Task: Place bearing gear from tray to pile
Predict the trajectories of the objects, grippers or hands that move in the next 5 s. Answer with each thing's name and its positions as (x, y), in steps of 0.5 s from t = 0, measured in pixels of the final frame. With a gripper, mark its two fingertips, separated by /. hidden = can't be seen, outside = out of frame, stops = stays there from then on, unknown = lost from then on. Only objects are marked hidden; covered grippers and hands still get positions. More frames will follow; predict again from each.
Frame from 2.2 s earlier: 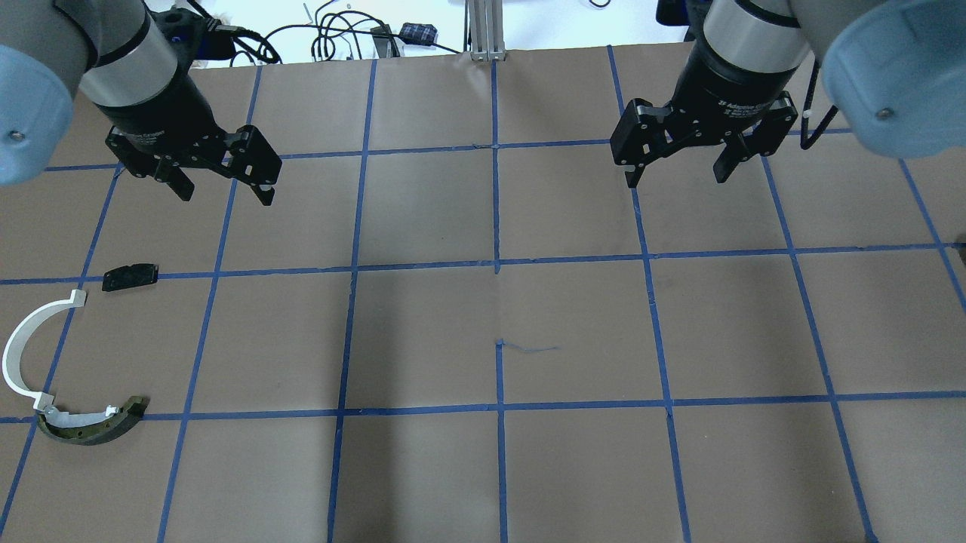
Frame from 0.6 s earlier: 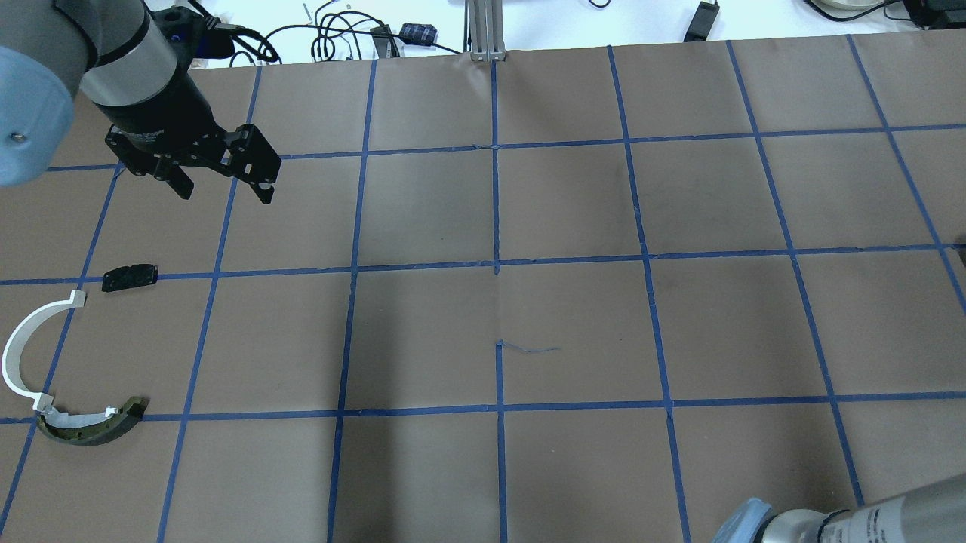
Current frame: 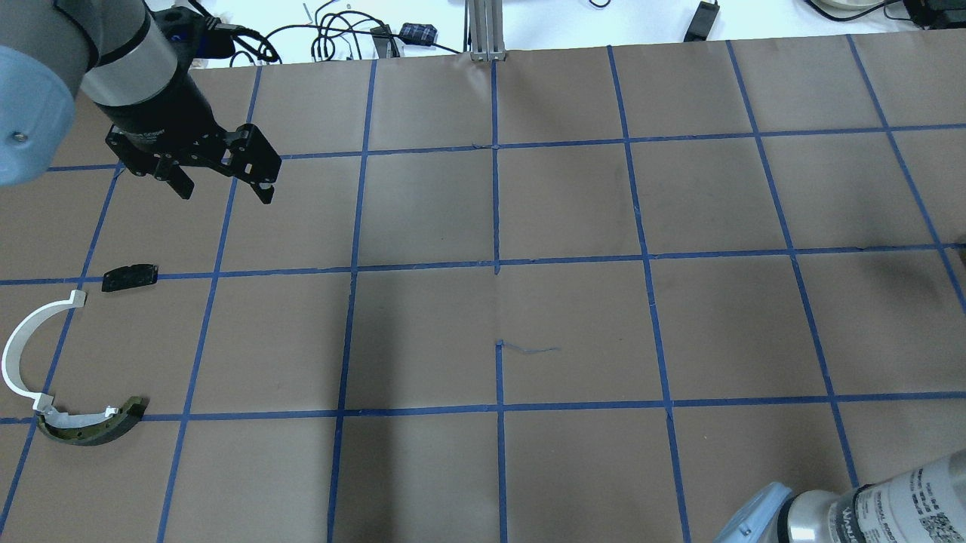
small black bearing gear: hidden hidden hidden hidden hidden hidden hidden (700, 238) (619, 263) (478, 306) (466, 315)
robot's right gripper: outside outside outside outside outside outside outside (803, 220)/(819, 219) (573, 261)/(588, 262) (473, 305)/(489, 307) (485, 273)/(537, 272)

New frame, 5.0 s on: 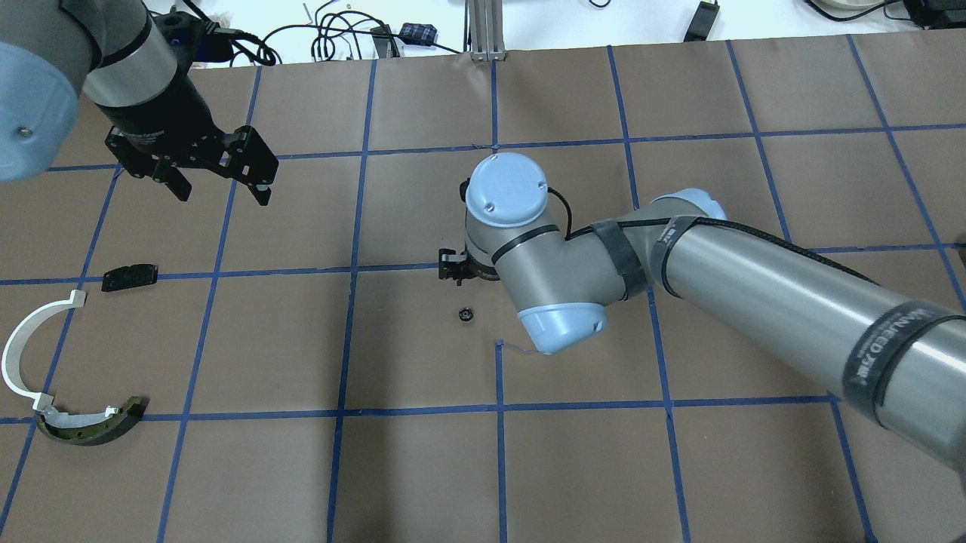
small black bearing gear: (466, 315) (466, 315) (466, 315) (466, 315) (466, 315) (466, 315) (466, 315) (466, 315) (462, 308) (438, 287) (303, 245)
robot's left gripper: (192, 196)/(265, 199) (239, 205)/(307, 209) (349, 240)/(409, 251) (406, 272)/(461, 284) (430, 299)/(482, 310) (435, 308)/(484, 318) (439, 311)/(481, 320) (443, 314)/(480, 322) (456, 319)/(471, 322) (444, 289)/(458, 291) (293, 228)/(307, 228)
robot's right gripper: (477, 282)/(524, 282) (664, 209)/(727, 203) (927, 218)/outside outside outside outside outside outside outside outside (810, 196)/(824, 193)

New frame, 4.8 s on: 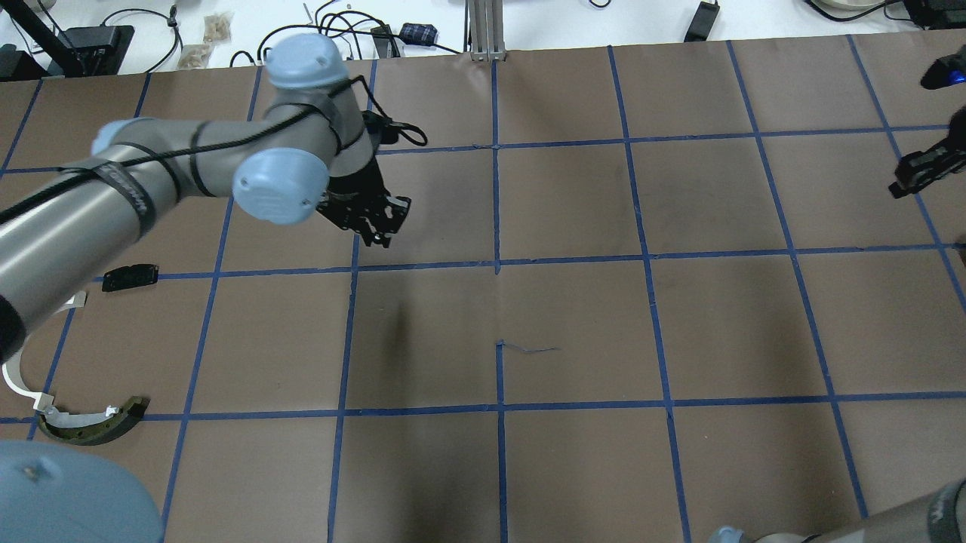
small black bearing gear: (377, 241) (180, 252) (112, 300) (89, 329) (96, 334) (103, 335) (103, 335) (103, 335) (103, 335) hidden hidden
small black bearing gear: (897, 192) (645, 220) (509, 275) (446, 302) stops
robot's left gripper: (368, 243)/(382, 243) (175, 249)/(190, 248) (88, 315)/(102, 312) (88, 333)/(102, 331) (84, 340)/(108, 336) (69, 308)/(123, 299) (187, 218)/(239, 213) (330, 216)/(383, 217) (401, 260)/(453, 266) (412, 278)/(462, 286) (419, 292)/(465, 300)
robot's right gripper: (906, 187)/(921, 183) (650, 217)/(665, 216) (475, 285)/(489, 285) (462, 282)/(498, 284) (590, 189)/(655, 188) (633, 148)/(710, 148) (659, 140)/(742, 135) (664, 146)/(748, 138) (679, 143)/(764, 131) (687, 145)/(771, 130) (694, 142)/(778, 128)

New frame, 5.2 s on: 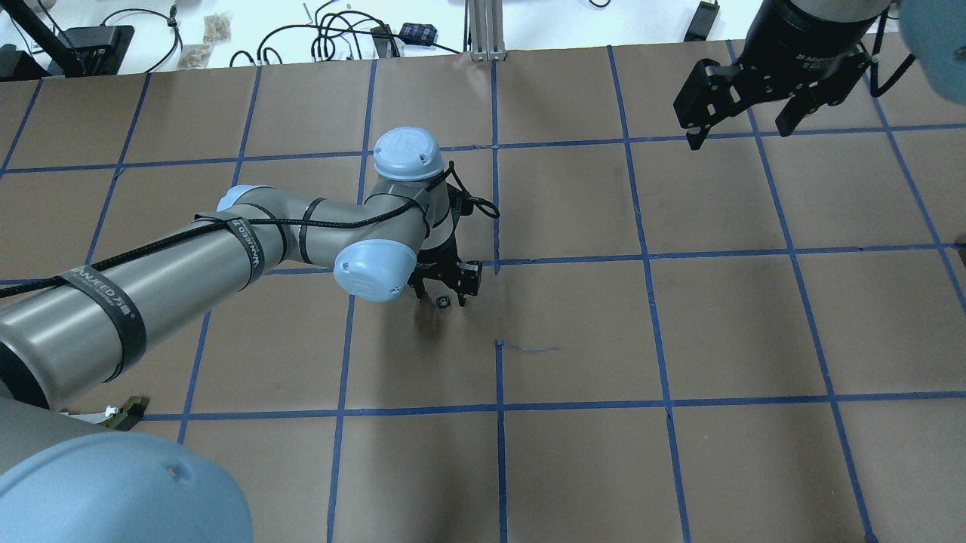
small black bearing gear: (442, 302) (442, 303) (410, 292) (322, 267) (236, 286) (149, 304) (108, 316) (116, 321) stops
robot's left gripper: (422, 295)/(463, 302) (431, 305)/(452, 308) (425, 300)/(439, 303) (299, 255)/(313, 256) (120, 285)/(135, 284) (95, 314)/(109, 313) (101, 320)/(115, 319) (101, 323)/(117, 322) (90, 324)/(125, 322) (77, 260)/(133, 257) (114, 175)/(180, 175)

